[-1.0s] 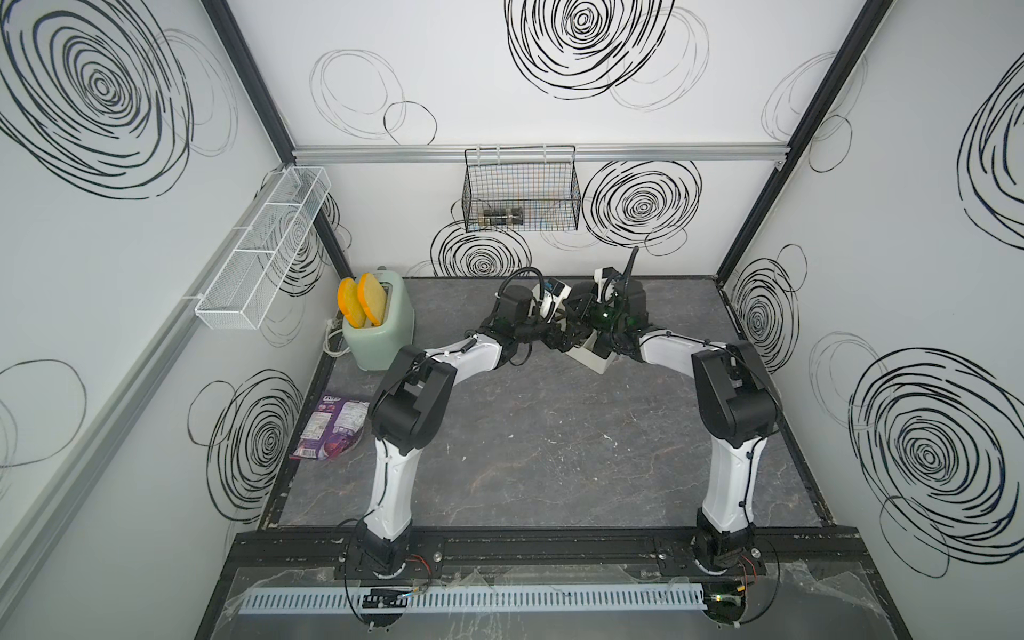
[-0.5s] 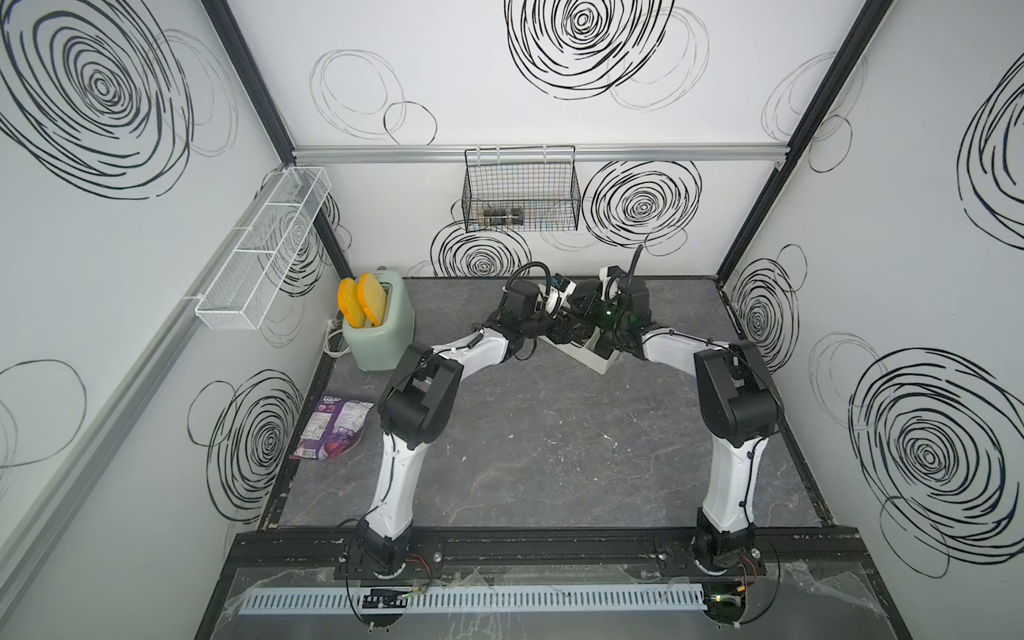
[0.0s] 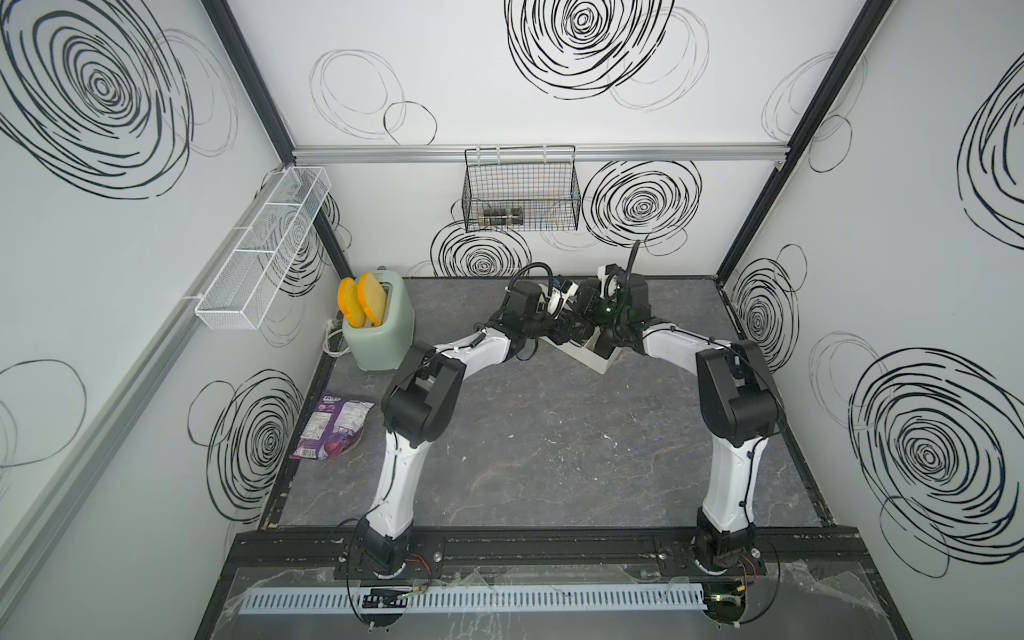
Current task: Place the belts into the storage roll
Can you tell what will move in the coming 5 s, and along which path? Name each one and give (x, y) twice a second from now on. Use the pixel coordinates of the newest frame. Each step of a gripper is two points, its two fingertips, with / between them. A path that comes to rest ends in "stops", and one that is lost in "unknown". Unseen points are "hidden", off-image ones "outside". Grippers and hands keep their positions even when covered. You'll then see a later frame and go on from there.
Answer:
right gripper: (586, 317)/(582, 304) (588, 311)/(586, 299) (590, 302)/(587, 289) (590, 293)/(587, 279) (588, 289)/(587, 274) (591, 290)/(590, 276) (587, 285)/(588, 270) (594, 267)/(602, 249) (589, 264)/(598, 245) (586, 277)/(592, 260) (588, 279)/(594, 262)

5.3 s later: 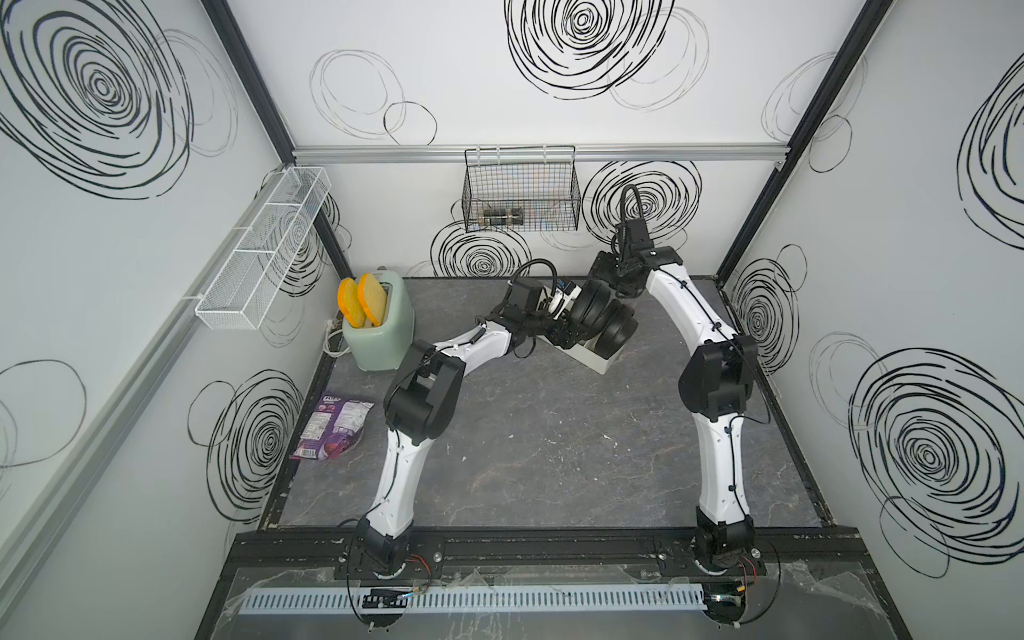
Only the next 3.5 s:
left gripper: (573, 339)/(579, 325) (554, 306)/(565, 290) (492, 346)/(502, 324) (448, 392)/(448, 366) stops
right gripper: (590, 278)/(597, 261) (624, 272)/(635, 253) (670, 334)/(677, 314) (674, 379)/(681, 357) (676, 388)/(685, 363) (674, 374)/(682, 351) (676, 389)/(685, 367) (680, 384)/(688, 363)

